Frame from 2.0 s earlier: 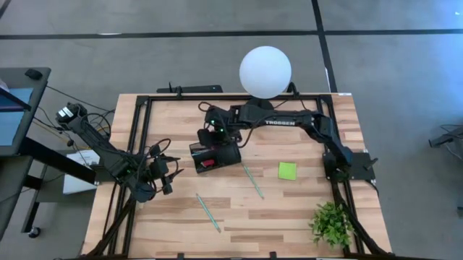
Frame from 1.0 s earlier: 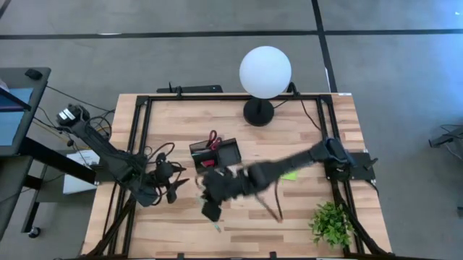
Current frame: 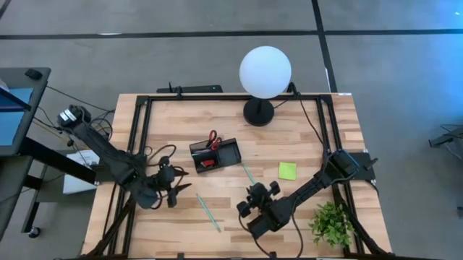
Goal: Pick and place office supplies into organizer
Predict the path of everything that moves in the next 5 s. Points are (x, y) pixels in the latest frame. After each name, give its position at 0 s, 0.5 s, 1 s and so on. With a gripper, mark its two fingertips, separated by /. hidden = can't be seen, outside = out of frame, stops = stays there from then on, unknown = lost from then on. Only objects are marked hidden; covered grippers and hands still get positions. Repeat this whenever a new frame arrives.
teal pencil: (254, 182) (253, 182) (253, 182) (253, 182) (247, 183) (246, 182) (243, 181) (239, 178) (239, 181) stops
robot's left gripper: (190, 174)/(192, 184) (187, 173)/(188, 183) (188, 173)/(189, 184) (188, 174)/(189, 185) (188, 177)/(189, 187) (188, 177)/(189, 187) (188, 179)/(188, 190) (188, 179)/(188, 190) (188, 181)/(188, 192) stops
robot's right gripper: (247, 189)/(249, 187) (250, 194)/(252, 193) (254, 203)/(256, 201) (258, 194)/(261, 192) (257, 194)/(260, 193) (257, 196)/(259, 194) (255, 192)/(256, 191) (249, 190)/(249, 190) (239, 193)/(239, 193) (240, 195)/(240, 195) (234, 195)/(239, 190)

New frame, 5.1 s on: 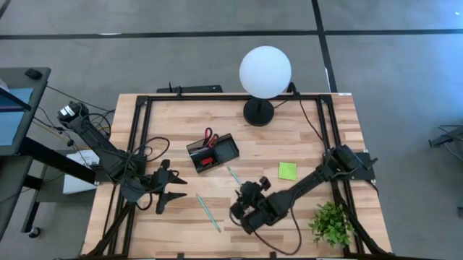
robot's right gripper: (236, 192)/(241, 187) (251, 199)/(256, 193) (248, 195)/(252, 191) (245, 196)/(249, 191) (245, 197)/(249, 192) (248, 192)/(251, 189) (248, 191)/(250, 189) (249, 190)/(249, 189) (245, 189)/(246, 188) (243, 189)/(243, 189) (241, 189)/(242, 187)

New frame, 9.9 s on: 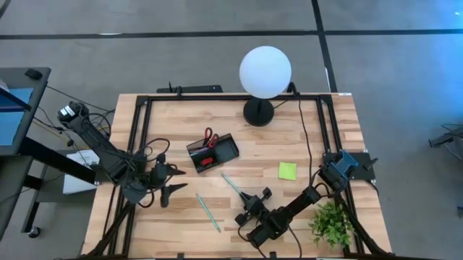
teal pencil: (234, 188) (224, 189) (223, 173) (214, 157) hidden (208, 142) (210, 146) (211, 147) (210, 147) (209, 147) hidden
robot's left gripper: (187, 174)/(188, 184) (187, 167)/(189, 177) (188, 169)/(189, 180) (186, 182)/(185, 193) (181, 181)/(181, 191) stops
robot's right gripper: (241, 194)/(241, 193) (232, 196)/(232, 196) (230, 181)/(230, 181) (219, 161)/(219, 160) (214, 149)/(214, 148) (216, 141)/(216, 140) (208, 133)/(212, 129) (214, 141)/(217, 137) (218, 166)/(218, 165) (223, 154)/(223, 154) (215, 139)/(215, 139)

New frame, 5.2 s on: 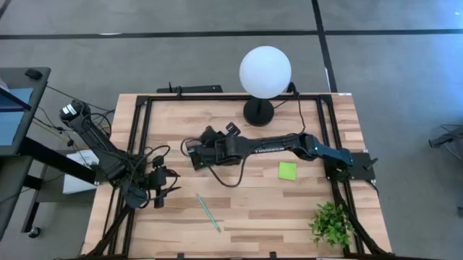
teal pencil: (208, 213) (208, 213) (208, 213) (208, 213) (208, 213) (208, 213) (209, 213) (210, 213) (215, 211) (224, 211) (230, 212)
robot's left gripper: (181, 177)/(181, 187) (181, 174)/(182, 185) (183, 191)/(180, 202) (195, 210)/(191, 220) (197, 207)/(193, 217) (195, 207)/(191, 217) (202, 203)/(199, 212) (211, 206)/(208, 215) (215, 206)/(213, 213) (228, 210)/(228, 212) (231, 210)/(231, 214)
robot's right gripper: (214, 134)/(214, 134) (209, 136)/(209, 136) (221, 196)/(221, 196) (220, 221)/(220, 221) (207, 227)/(210, 223) (209, 227)/(213, 223) (206, 222)/(210, 218) (211, 229)/(214, 224) (211, 229)/(214, 224) (211, 231)/(215, 226) (213, 235)/(217, 230)

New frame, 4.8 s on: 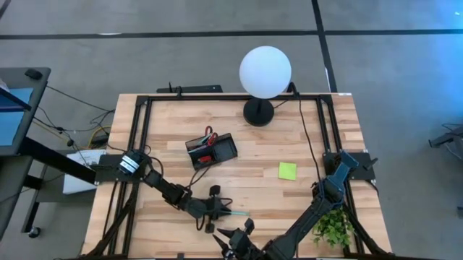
robot's left gripper: (232, 212)/(231, 214) (231, 210)/(230, 215) (232, 213)/(232, 216) (231, 214)/(230, 220) (225, 207)/(224, 215) (213, 203)/(213, 210) (217, 204)/(216, 211) (217, 208)/(216, 213) (217, 205)/(215, 213) (217, 203)/(216, 209) (217, 202)/(217, 208)

